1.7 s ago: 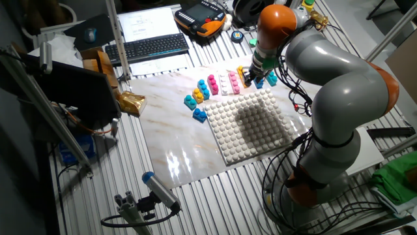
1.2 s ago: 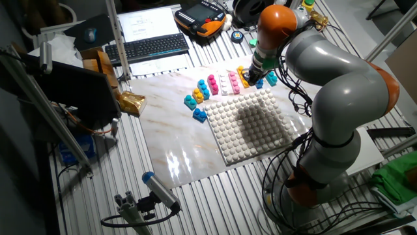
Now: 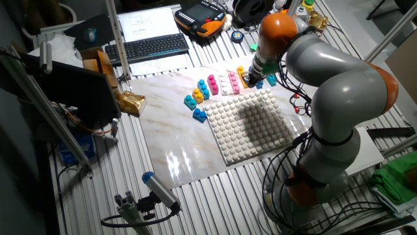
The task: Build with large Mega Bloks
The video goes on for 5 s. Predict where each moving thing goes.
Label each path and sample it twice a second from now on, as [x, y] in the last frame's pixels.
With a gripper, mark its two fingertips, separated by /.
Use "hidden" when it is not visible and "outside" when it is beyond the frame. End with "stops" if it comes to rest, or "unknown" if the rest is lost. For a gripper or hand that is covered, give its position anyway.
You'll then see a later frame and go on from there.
robot gripper: [248, 84]/[257, 82] [250, 84]/[258, 82] [250, 82]/[258, 79] [250, 79]/[258, 77] [256, 76]/[264, 74] [259, 73]/[267, 70] stops

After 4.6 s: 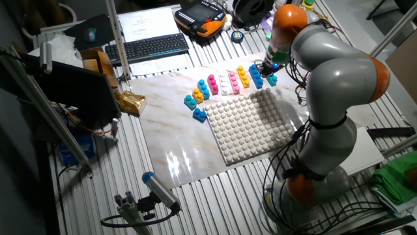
robot gripper: [260, 74]/[268, 71] [260, 74]/[268, 71] [262, 74]/[271, 72] [267, 75]/[275, 72] [268, 73]/[277, 70] [269, 73]/[277, 70] [269, 73]/[277, 71] [269, 75]/[276, 72] stops

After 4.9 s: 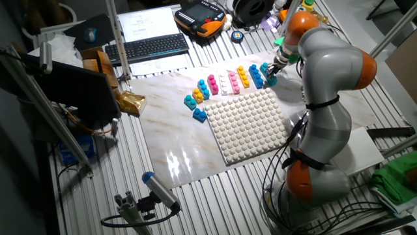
long teal block: [268, 74] [268, 75] [268, 75] [268, 75] [269, 74] [271, 73] [272, 72] [272, 81] [274, 87] stops
robot gripper: [267, 76]/[274, 74] [266, 77]/[274, 75] [266, 78]/[273, 75] [267, 78]/[272, 76] [268, 77]/[273, 75] [270, 75]/[275, 73] [271, 74]/[276, 72] [271, 84]/[276, 82] [272, 90]/[278, 88] stops

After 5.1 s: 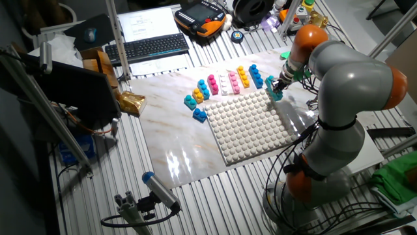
long teal block: [274, 88] [274, 91] [274, 94] [274, 95] stops
robot gripper: [272, 91]/[278, 89] [273, 93]/[278, 91] [273, 96]/[278, 94] [273, 98]/[278, 96] [272, 98]/[277, 96] [272, 99]/[277, 97] [270, 100]/[276, 98] [270, 100]/[276, 98] [269, 100]/[277, 98] [267, 96]/[275, 94] [263, 87]/[271, 85]

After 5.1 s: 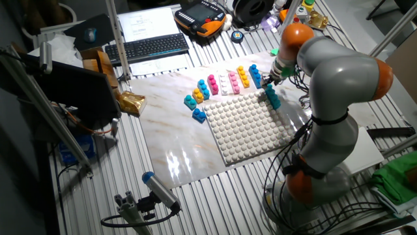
robot gripper: [262, 86]/[270, 83] [257, 84]/[265, 81] [257, 83]/[266, 80] [256, 81]/[265, 79] [255, 80]/[263, 77] [254, 79]/[262, 76] [253, 79]/[262, 76] stops

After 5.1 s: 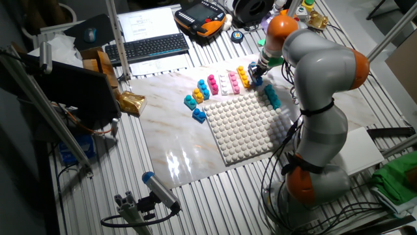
long blue block: [255, 74] [257, 76] [260, 84] [262, 91] [262, 95] [261, 96] [262, 96] [262, 96] [263, 98] stops
robot gripper: [253, 76]/[259, 74] [255, 78]/[261, 76] [258, 86]/[264, 84] [260, 93]/[266, 91] [260, 97]/[266, 95] [259, 98]/[265, 96] [260, 98]/[266, 96] [260, 98]/[266, 96] [261, 100]/[267, 98] stops

